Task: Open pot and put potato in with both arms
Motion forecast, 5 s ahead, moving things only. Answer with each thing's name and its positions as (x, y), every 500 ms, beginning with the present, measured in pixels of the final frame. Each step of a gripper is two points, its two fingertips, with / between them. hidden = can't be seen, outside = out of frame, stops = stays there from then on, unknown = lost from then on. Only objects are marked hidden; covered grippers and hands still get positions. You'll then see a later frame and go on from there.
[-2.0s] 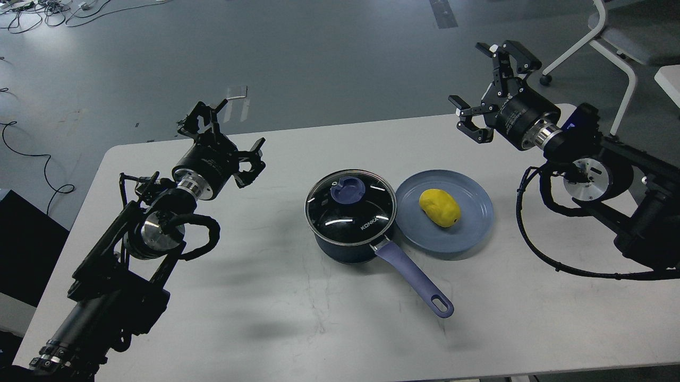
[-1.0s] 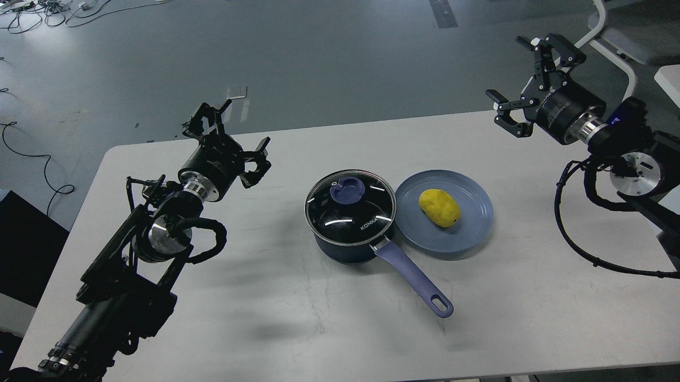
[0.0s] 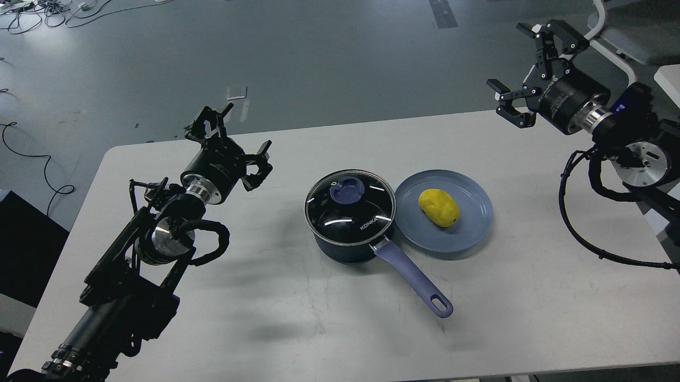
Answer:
robot's left gripper: (229, 103)/(266, 136) (228, 103)/(264, 137) (222, 42)/(225, 81) (349, 114)/(308, 92) (381, 174)/(347, 141) (390, 194)/(357, 160) (392, 204)/(359, 173) (389, 204)/(356, 173) (380, 206)/(347, 177) (377, 205)/(344, 176) (380, 206)/(349, 180)
robot's right gripper: (518, 24)/(488, 76) (517, 28)/(488, 80) (528, 26)/(497, 78) (536, 46)/(506, 94) (543, 45)/(512, 93) (545, 50)/(515, 98) (546, 53)/(516, 100) (548, 56)/(519, 103) (549, 60)/(520, 106) (552, 65)/(524, 110) (553, 71)/(525, 116)

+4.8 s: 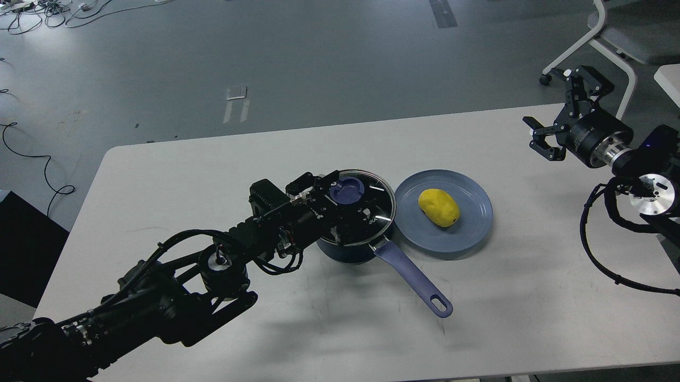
glass pot lid with blue knob: (351, 207) (352, 207) (358, 204) (301, 170) (247, 196) (230, 226) (232, 236) stops
robot's left gripper: (379, 207)/(346, 180) (375, 199)/(357, 184) (379, 197)/(363, 183) (323, 152)/(307, 139) (249, 189)/(232, 179) (246, 210)/(229, 202) (252, 227)/(218, 214) (249, 158)/(220, 163) (221, 29)/(232, 76) (213, 56)/(235, 101) (219, 60)/(239, 105)
robot's right gripper: (552, 69)/(525, 114) (556, 73)/(529, 118) (557, 73)/(529, 117) (556, 73)/(529, 117) (552, 73)/(525, 117) (547, 77)/(521, 121) (547, 78)/(522, 123) (514, 87)/(505, 130) (444, 194)/(472, 187) (430, 207)/(456, 192) (434, 220)/(439, 216)

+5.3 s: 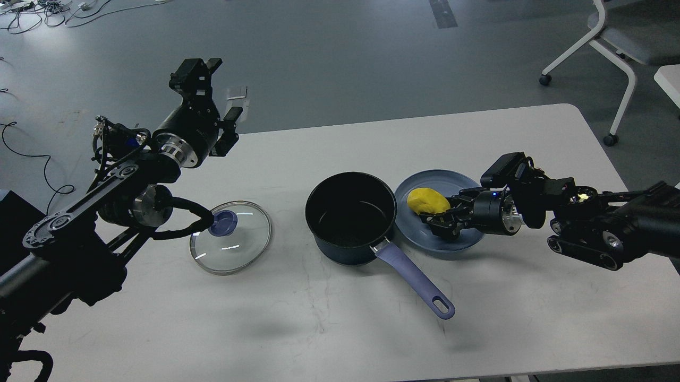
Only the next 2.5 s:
yellow potato: (429, 204) (417, 154) (369, 188) (352, 204) (354, 211) (361, 216)
robot's left gripper: (217, 58)/(239, 102) (222, 61)/(241, 105) (220, 63)/(239, 106) (217, 65)/(236, 109) (217, 74)/(236, 116) (212, 78)/(238, 120)
robot's right gripper: (425, 217)/(429, 213) (411, 169)/(415, 164) (366, 213)/(370, 205) (350, 217)/(364, 191) (331, 199)/(353, 170) (410, 5)/(402, 56)

